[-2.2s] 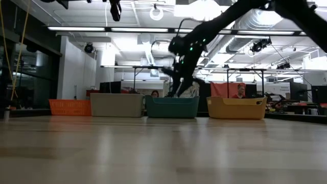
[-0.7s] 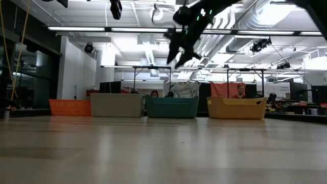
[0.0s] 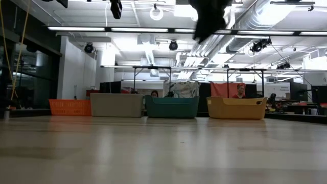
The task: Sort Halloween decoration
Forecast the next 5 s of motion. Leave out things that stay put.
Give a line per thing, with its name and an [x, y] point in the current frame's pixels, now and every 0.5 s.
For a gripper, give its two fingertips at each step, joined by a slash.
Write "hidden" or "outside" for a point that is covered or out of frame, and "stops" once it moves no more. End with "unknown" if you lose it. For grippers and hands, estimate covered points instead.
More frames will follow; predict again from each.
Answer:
robot's left gripper: outside outside outside outside outside outside outside [139, 8]/[138, 6] [13, 8]/outside outside outside
robot's right gripper: [196, 41]/[200, 44] [195, 0]/[196, 13] outside/[194, 2] outside outside outside outside outside [195, 13]/[195, 13] [196, 19]/[196, 19] [198, 24]/[198, 24]

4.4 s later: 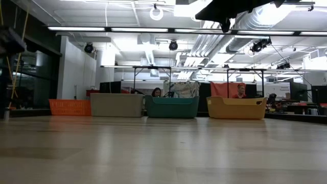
small skull decoration: hidden hidden hidden hidden hidden hidden [51, 90] [145, 28] [163, 7] [159, 11] [115, 90]
robot's left gripper: outside outside outside outside outside outside [42, 91]/[38, 90] [159, 30]/[159, 28] [163, 9]/[163, 7] [162, 18]/[162, 17] [161, 25]/[161, 23]
robot's right gripper: [195, 18]/[195, 18] [197, 23]/[197, 23] [199, 27]/[199, 27] [199, 27]/[199, 27] [200, 31]/[200, 31] [200, 31]/[200, 31] [201, 32]/[201, 32] [201, 32]/[201, 32] outside outside [193, 7]/[193, 7]

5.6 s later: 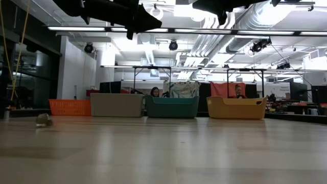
small skull decoration: [44, 120] [42, 120] [40, 121] [40, 121] [40, 121] [40, 121] [47, 113] [116, 45] [152, 5] [156, 13] [164, 48]
robot's left gripper: [161, 26]/[161, 24] [146, 48]/[147, 44] [55, 73]/[43, 60] [52, 102]/[37, 99] [47, 126]/[30, 129] [42, 128]/[33, 130] [36, 126]/[31, 126] [132, 50]/[132, 48] [155, 1]/outside [155, 4]/[156, 0] [167, 54]/[168, 53]
robot's right gripper: [193, 7]/[193, 7] [193, 8]/[193, 8] [195, 16]/[195, 16] [195, 17]/[195, 17] [195, 18]/[195, 18] [195, 18]/[195, 18] [195, 18]/[195, 18] [194, 16]/[194, 16] outside stops

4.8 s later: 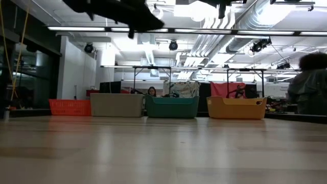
small skull decoration: [160, 24] [162, 80] hidden hidden hidden hidden hidden hidden hidden hidden hidden
robot's left gripper: [162, 29]/[163, 26] [164, 85]/[166, 84] [161, 96]/[163, 95] [160, 91]/[166, 89] [165, 39]/[168, 32] [141, 6]/[141, 0] [133, 5]/[133, 4] [133, 6]/[133, 6] [132, 16]/[132, 16] stops
robot's right gripper: outside [192, 1]/[192, 1] [192, 5]/[192, 5] [192, 5]/[192, 5] [193, 11]/[193, 11] [193, 7]/[193, 7] [193, 7]/[193, 7] [195, 17]/[195, 17] [306, 39]/[306, 39] outside outside

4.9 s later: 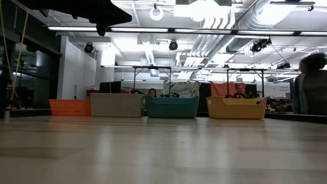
small black decoration: hidden hidden hidden hidden hidden [253, 53] [211, 54] [169, 56] [171, 91] hidden hidden
robot's left gripper: [132, 19]/[132, 18] [132, 19]/[132, 18] [132, 19]/[132, 18] [132, 19]/[132, 18] [132, 19]/[132, 18] [132, 18]/[132, 18] outside stops
robot's right gripper: outside outside outside outside outside [253, 52]/[253, 56] [173, 35]/[174, 38] [168, 57]/[170, 59] [169, 89]/[173, 91] [168, 93]/[175, 95] [177, 71]/[183, 74]

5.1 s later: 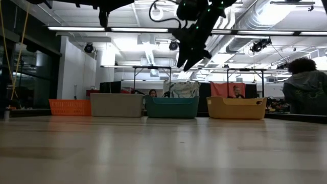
small black decoration: hidden hidden hidden hidden hidden hidden hidden hidden [207, 18] [196, 8] hidden
robot's left gripper: outside [134, 1]/[134, 1] [134, 2]/[134, 1] [134, 3]/[134, 2] [134, 4]/[134, 3] [133, 8]/[133, 7] [133, 11]/[133, 10] [133, 11]/[133, 10] outside [136, 4]/[137, 3] [149, 4]/outside
robot's right gripper: [179, 68]/[185, 71] [231, 62]/[238, 70] [289, 53]/[302, 67] [315, 25]/outside outside outside outside [277, 75]/[278, 75] [201, 5]/[201, 5] [189, 7]/[189, 7] outside

